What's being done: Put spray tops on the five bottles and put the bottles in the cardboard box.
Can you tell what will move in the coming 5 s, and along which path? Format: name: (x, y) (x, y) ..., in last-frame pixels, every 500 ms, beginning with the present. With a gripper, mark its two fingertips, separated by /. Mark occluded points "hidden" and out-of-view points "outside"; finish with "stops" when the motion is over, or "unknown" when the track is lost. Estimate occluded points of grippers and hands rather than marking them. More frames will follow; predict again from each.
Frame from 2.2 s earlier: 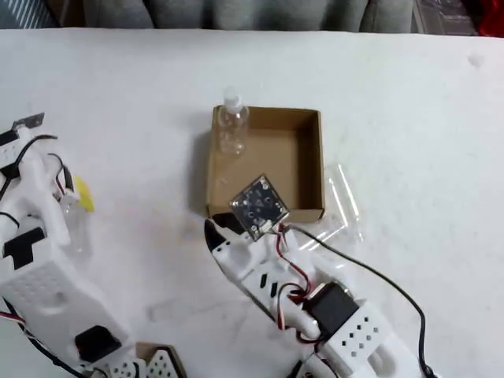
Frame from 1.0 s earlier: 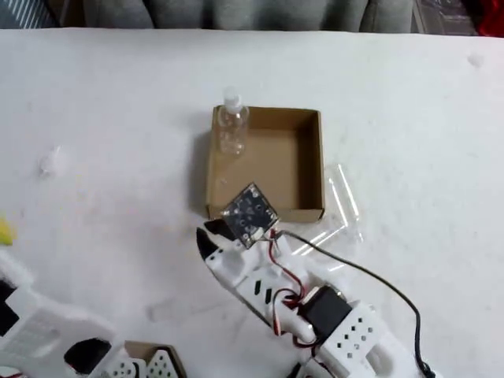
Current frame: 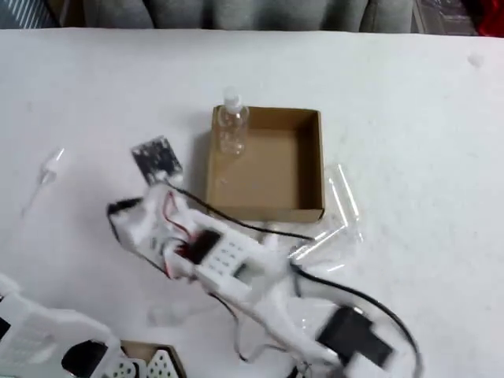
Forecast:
clear plastic bottle: hidden hidden hidden hidden (30, 205) (65, 220) (101, 230) (122, 229) (143, 229) (151, 228) (151, 228)
left gripper: outside outside outside outside (22, 198)/(58, 197) (58, 211)/(93, 210) (73, 208)/(113, 207) (57, 190)/(106, 187) (42, 173)/(99, 167) (40, 166)/(91, 162) (48, 168)/(80, 166)
right gripper: (108, 209)/(111, 205) (66, 189)/(69, 184) (50, 180)/(54, 175) (66, 182)/(72, 177) (96, 165)/(103, 159) (136, 162)/(144, 156) (190, 186)/(199, 181) (247, 213)/(257, 210) (305, 241)/(315, 239) (328, 253)/(339, 251) (328, 254)/(339, 253)

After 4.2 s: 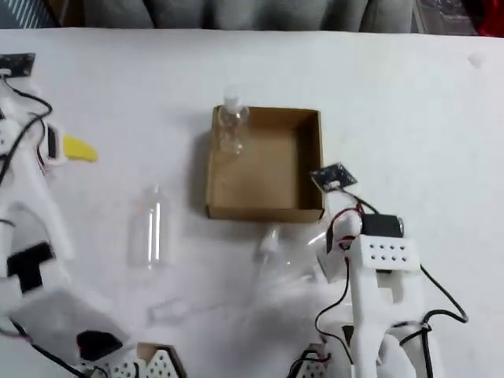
white spray top with tube: hidden hidden hidden hidden hidden (187, 240) (203, 248) (218, 255) (224, 259) stops
left gripper: (35, 165)/(97, 159) (43, 167)/(86, 163) (51, 169)/(76, 168) (65, 170)/(76, 171) (106, 170)/(115, 172) (191, 228)/(201, 232) (206, 233)/(218, 237) (221, 238)/(236, 242) (208, 236)/(232, 239) (176, 229)/(215, 232) (145, 223)/(198, 224)

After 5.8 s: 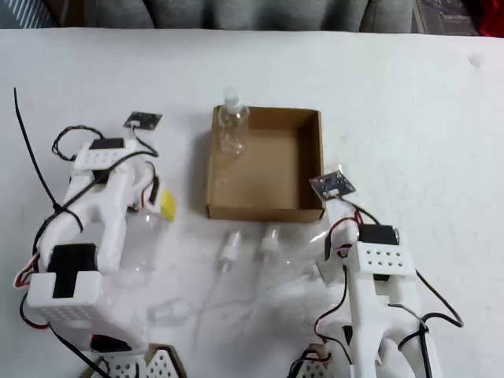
clear plastic bottle: (143, 230) (140, 228) (138, 225) (137, 221) (136, 217) (136, 215) (136, 215) (136, 215) (134, 212) (127, 195) (146, 176)
white spray top with tube: (224, 262) (224, 262) (224, 262) (224, 262) (224, 262) (224, 262) (224, 262) (225, 263) (232, 261) (255, 233) (301, 158)
white spray top with tube: (180, 310) (180, 310) (180, 310) (180, 310) (180, 310) (180, 310) (180, 310) (180, 310) (178, 306) (174, 297) (174, 295)
left gripper: (134, 217)/(172, 220) (130, 217)/(166, 221) (128, 215)/(163, 219) (126, 211)/(161, 212) (124, 206)/(160, 206) (124, 204)/(160, 204) (124, 204)/(159, 204) (124, 204)/(159, 203) (120, 201)/(156, 200) (110, 183)/(147, 182) (130, 163)/(169, 164)
right gripper: (327, 258)/(338, 256) (327, 258)/(339, 256) (310, 259)/(324, 254) (266, 259)/(286, 247) (221, 258)/(247, 239) (214, 257)/(241, 238) (216, 256)/(242, 238) (221, 253)/(242, 240) (224, 246)/(238, 237) (244, 207)/(260, 200) (296, 140)/(322, 134)

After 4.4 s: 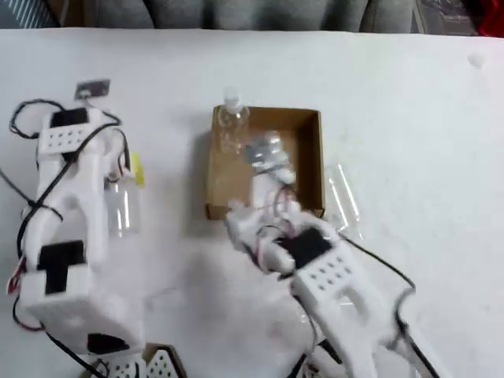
clear plastic bottle: (123, 198) (143, 180) (162, 161) (158, 158) (152, 165) (150, 170) stops
white spray top with tube: (246, 248) (292, 173) (337, 98) (256, 41) (170, 24) (140, 25) (133, 31) (130, 37) (134, 35) (139, 33) (140, 27)
left gripper: (106, 187)/(143, 186) (126, 167)/(165, 168) (146, 147)/(187, 149) (140, 138)/(185, 141) (130, 140)/(179, 145) (127, 145)/(177, 149) (128, 146)/(178, 150) (130, 148)/(180, 151) stops
right gripper: (233, 220)/(247, 213) (286, 154)/(310, 147) (338, 87)/(372, 82) (251, 24)/(288, 23) (159, 0)/(198, 0) (126, 0)/(162, 0) (116, 0)/(148, 0) (110, 0)/(140, 0) (115, 0)/(146, 0) (120, 0)/(152, 0) (124, 0)/(158, 0)

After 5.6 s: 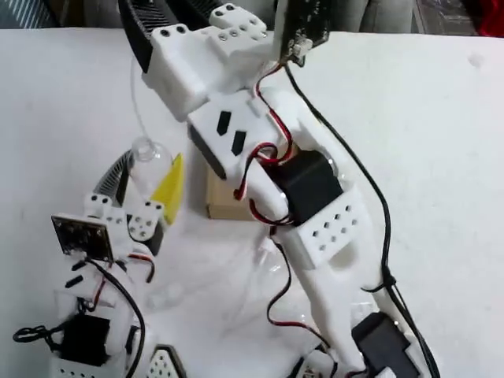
clear plastic bottle: (152, 173) (151, 174) (151, 174) (150, 175) (153, 175) (153, 175) (167, 162) (197, 138) (211, 130) (217, 140) (224, 152)
white spray top with tube: (138, 28) (141, 64) (145, 101) (148, 137) (140, 151) (140, 151) (160, 128) (191, 101) (206, 99) (213, 110) (222, 123)
left gripper: (131, 149)/(180, 153) (131, 150)/(180, 154) (130, 150)/(179, 154) (129, 151)/(179, 155) (130, 153)/(181, 156) (130, 153)/(181, 156) (148, 142)/(193, 145) (180, 112)/(224, 118) (197, 104)/(238, 109) (206, 116)/(243, 120) (211, 127)/(250, 130)
right gripper: (120, 0)/(154, 0) (125, 43)/(156, 40) (130, 85)/(158, 79) (135, 128)/(160, 119) (131, 169)/(176, 138) (240, 179)/(256, 172) (267, 203)/(276, 201) (321, 227)/(335, 226) (336, 229)/(351, 229) stops

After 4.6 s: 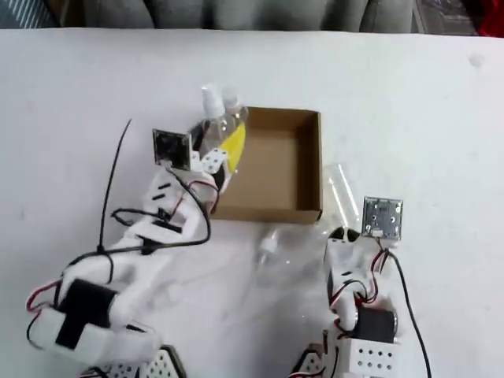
clear plastic bottle: (218, 143) (226, 154) (228, 156) (230, 158) (232, 162) stops
white spray top with tube: (214, 113) (224, 126) (226, 128) (228, 129) (234, 136) (229, 138) (229, 139) (235, 144) stops
left gripper: (207, 119)/(244, 123) (212, 129)/(252, 132) (214, 131)/(254, 134) (215, 132)/(254, 136) (218, 137)/(266, 149) (216, 132)/(265, 143) (217, 128)/(265, 141) (220, 144)/(267, 159) (208, 176)/(256, 193) (178, 214)/(223, 230) (150, 224)/(191, 234)
right gripper: (337, 228)/(351, 228) (337, 228)/(351, 228) (337, 228)/(351, 228) (337, 228)/(351, 228) (338, 228)/(351, 228) (338, 228)/(351, 228) (338, 228)/(351, 228) (338, 228)/(351, 228) (338, 228)/(351, 228) (342, 229)/(354, 229) (347, 231)/(358, 230)

